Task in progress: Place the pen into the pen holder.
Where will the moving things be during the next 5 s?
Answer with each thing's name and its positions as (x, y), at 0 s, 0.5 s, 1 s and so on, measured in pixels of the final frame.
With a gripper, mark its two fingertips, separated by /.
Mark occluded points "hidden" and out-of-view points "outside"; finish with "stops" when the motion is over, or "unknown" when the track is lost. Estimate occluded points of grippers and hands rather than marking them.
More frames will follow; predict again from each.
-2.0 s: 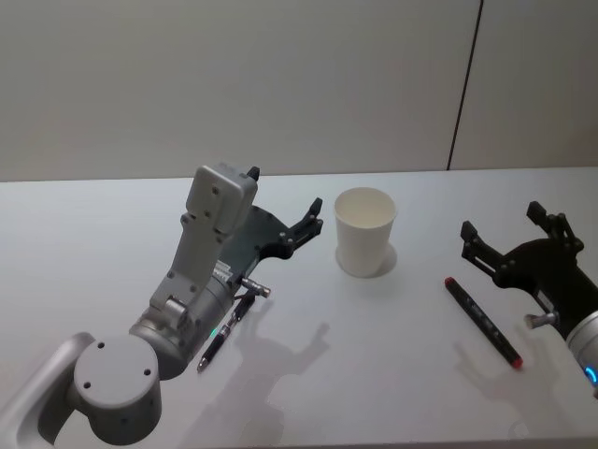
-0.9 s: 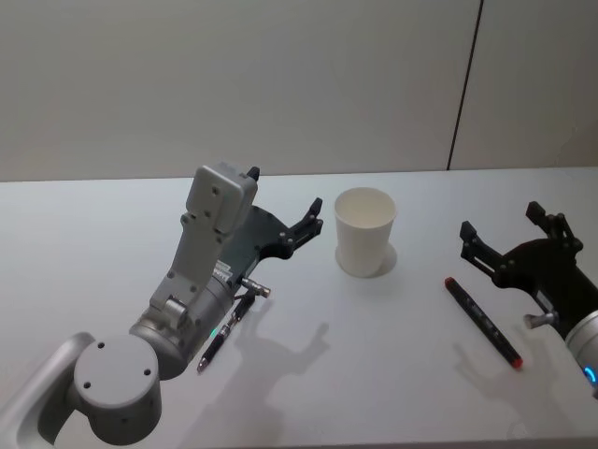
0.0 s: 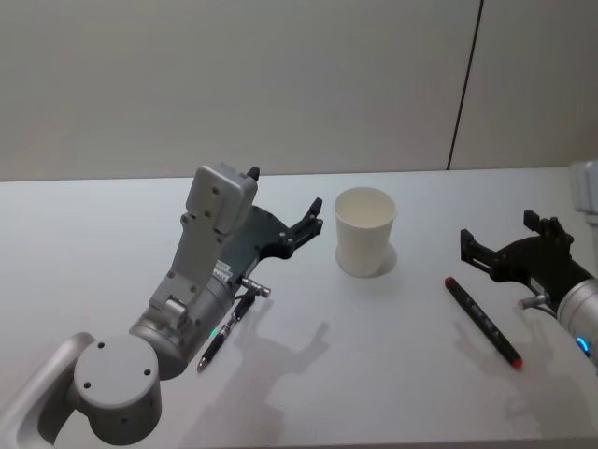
black marker with red ends: (483, 323) (483, 323) (483, 323) (483, 323) (483, 323) (483, 323) (483, 323) (482, 323) (474, 318) (468, 290) (466, 251)
robot's right gripper: (464, 236)/(524, 217) (460, 254)/(516, 232) (453, 267)/(505, 248) (448, 273)/(498, 257) (442, 281)/(491, 267) (438, 288)/(487, 274) (440, 292)/(479, 281) (449, 292)/(464, 288) (446, 288)/(454, 285) (441, 256)/(449, 253) (440, 215)/(449, 213)

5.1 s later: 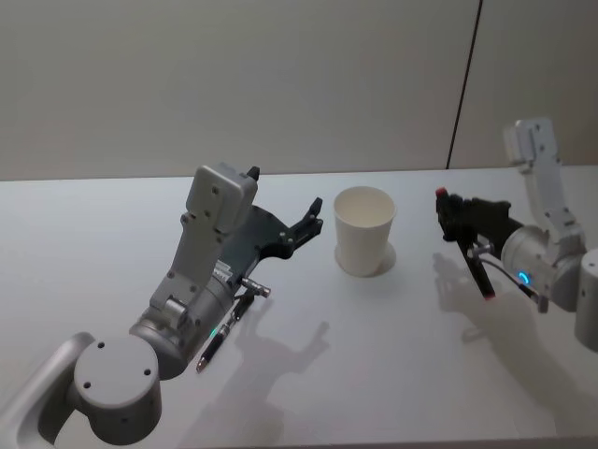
black marker with red ends: (465, 243) (451, 189) (423, 151) (398, 149) (380, 152) (372, 158) (369, 165) (349, 208) (357, 217) stops
robot's right gripper: (440, 206)/(449, 203) (432, 145)/(441, 141) (405, 106)/(414, 102) (381, 107)/(390, 103) (365, 112)/(374, 109) (355, 117)/(364, 114) (353, 124)/(363, 121) (344, 130)/(369, 120) (336, 131)/(385, 112) (346, 123)/(398, 104) (388, 131)/(440, 113)

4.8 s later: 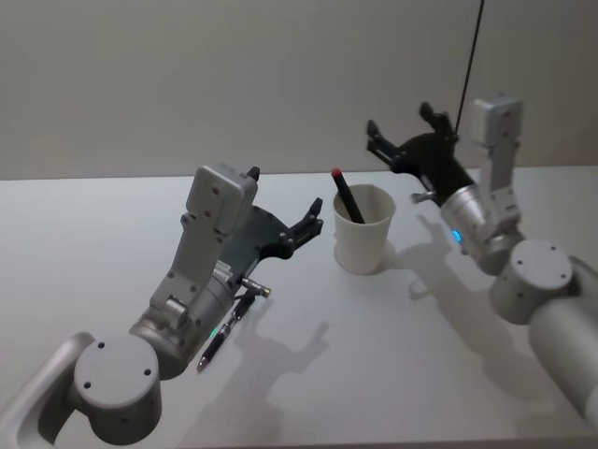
robot's left gripper: (254, 174)/(314, 204) (254, 174)/(314, 204) (254, 174)/(314, 204) (254, 174)/(314, 204) (254, 174)/(314, 204) (254, 175)/(314, 206) (245, 196)/(304, 226) (223, 239)/(282, 263) (216, 274)/(272, 295) (218, 294)/(272, 316) (209, 300)/(261, 322)
robot's right gripper: (370, 125)/(421, 108) (409, 138)/(461, 120) (435, 164)/(488, 145) (453, 193)/(506, 172) (465, 209)/(519, 187) (469, 214)/(523, 190) stops

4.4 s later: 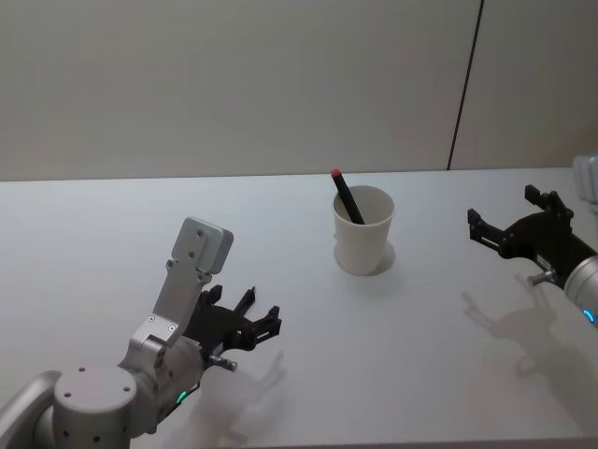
black and clear ballpoint pen: (227, 328) (227, 328) (227, 328) (227, 328) (227, 328) (227, 328) (227, 328) (228, 329) (231, 331) (234, 318) (236, 295)
robot's left gripper: (217, 292)/(272, 313) (212, 298)/(264, 320) (205, 308)/(255, 331) (203, 320)/(252, 344) (199, 324)/(247, 349) (195, 324)/(243, 348) (194, 325)/(241, 350) (203, 331)/(237, 351) (213, 341)/(225, 349) (217, 345)/(222, 348) (215, 334)/(221, 338)

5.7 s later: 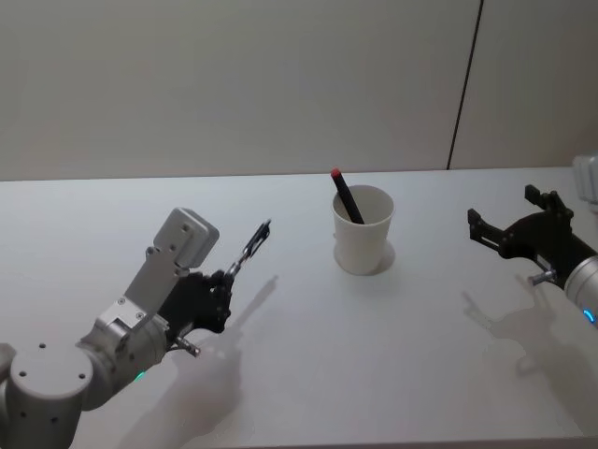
black and clear ballpoint pen: (239, 262) (273, 231) (311, 208) (357, 207) (389, 213) (398, 215) (403, 217) stops
robot's left gripper: (219, 278)/(225, 282) (245, 244)/(251, 250) (283, 228)/(289, 234) (326, 228)/(331, 234) (353, 233)/(358, 240) (364, 235)/(369, 242) stops
robot's right gripper: (470, 216)/(525, 192) (470, 216)/(525, 192) (470, 216)/(525, 192) (470, 216)/(525, 192) (470, 216)/(525, 192) (470, 216)/(525, 192) (469, 215)/(522, 193) (471, 222)/(518, 202) (475, 236)/(511, 217) (479, 239)/(503, 222) (474, 233)/(493, 220)

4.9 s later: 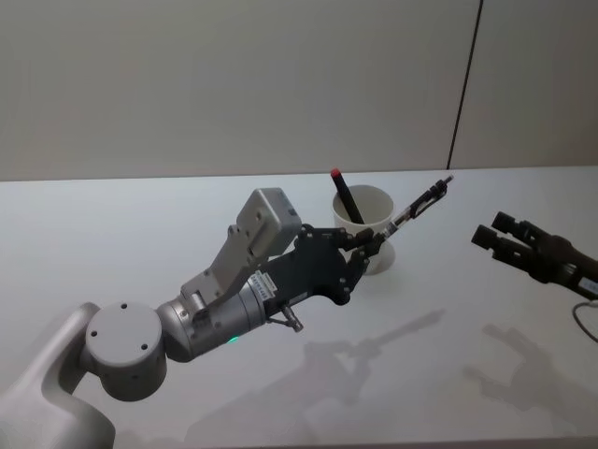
black and clear ballpoint pen: (405, 217) (405, 217) (405, 217) (405, 217) (405, 217) (405, 217) (405, 217) (405, 214) (404, 211) (407, 197) (417, 167)
robot's left gripper: (368, 236)/(373, 243) (368, 236)/(373, 243) (368, 236)/(373, 243) (368, 236)/(373, 243) (368, 236)/(373, 243) (368, 236)/(373, 243) (368, 236)/(373, 243) (368, 236)/(373, 242) (365, 227)/(382, 249) (356, 215)/(392, 261) (353, 213)/(394, 265)
robot's right gripper: (476, 236)/(495, 221) (458, 224)/(480, 218) (436, 217)/(459, 218) (424, 203)/(449, 212) (413, 195)/(437, 209) (405, 195)/(428, 211) (408, 193)/(421, 203) (422, 187)/(425, 189) (425, 181)/(429, 184) (426, 172)/(430, 173) (435, 137)/(440, 136)

